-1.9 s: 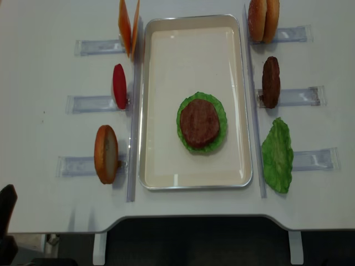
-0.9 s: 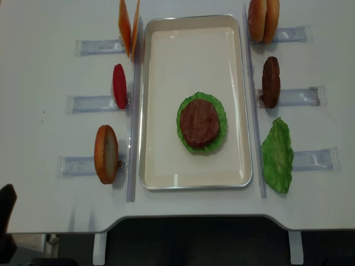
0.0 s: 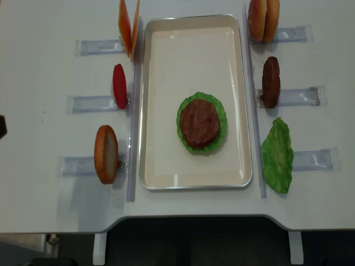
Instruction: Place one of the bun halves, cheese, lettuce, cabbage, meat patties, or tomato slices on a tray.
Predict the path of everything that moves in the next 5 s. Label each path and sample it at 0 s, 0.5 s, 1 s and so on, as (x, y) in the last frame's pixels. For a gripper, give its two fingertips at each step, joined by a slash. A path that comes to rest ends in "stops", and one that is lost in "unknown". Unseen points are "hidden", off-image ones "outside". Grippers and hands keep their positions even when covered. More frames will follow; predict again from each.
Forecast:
black robot gripper: (0, 116)/(3, 117) (0, 39)/(6, 35) outside outside outside outside outside (116, 4)/(136, 4) (121, 0)/(140, 0) (126, 16)/(144, 16) (129, 26)/(145, 26)

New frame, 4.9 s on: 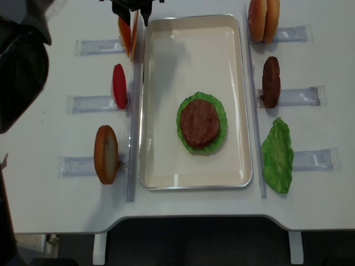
orange cheese slice: (135, 29) (135, 29) (130, 30) (131, 24) (136, 11) (128, 25) (152, 42) (184, 64) (204, 100) (207, 110) (206, 111)
black robot gripper: (129, 25)/(146, 25) (130, 30)/(141, 31) (127, 31)/(130, 32) (130, 21)/(133, 22) (133, 10)/(136, 11) (124, 25)/(128, 26) (146, 42)/(150, 44) (176, 64)/(180, 66) (197, 102)/(200, 103) (200, 113)/(203, 113) (199, 115)/(203, 115)

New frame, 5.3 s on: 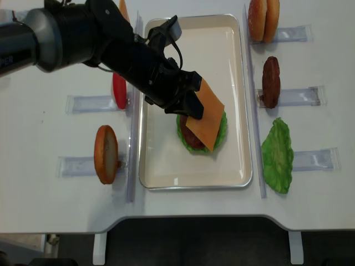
orange cheese slice: (205, 114) (202, 116) (198, 122) (197, 125) stops
black robot gripper: (197, 117)/(201, 118) (193, 118)/(198, 118) (182, 122)/(202, 119) (174, 125)/(196, 121) (157, 111)/(182, 111) (135, 83)/(162, 88) (109, 58)/(138, 64) (62, 37)/(91, 37) (12, 26)/(39, 21) (0, 56)/(24, 51) (0, 115)/(23, 112)

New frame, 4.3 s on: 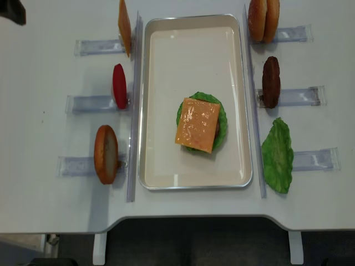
black robot gripper: (0, 29)/(24, 24) (0, 89)/(23, 86) (0, 149)/(23, 147) (0, 197)/(22, 196) (0, 198)/(17, 198) (0, 193)/(15, 193) (0, 188)/(13, 188) (0, 186)/(12, 186) stops

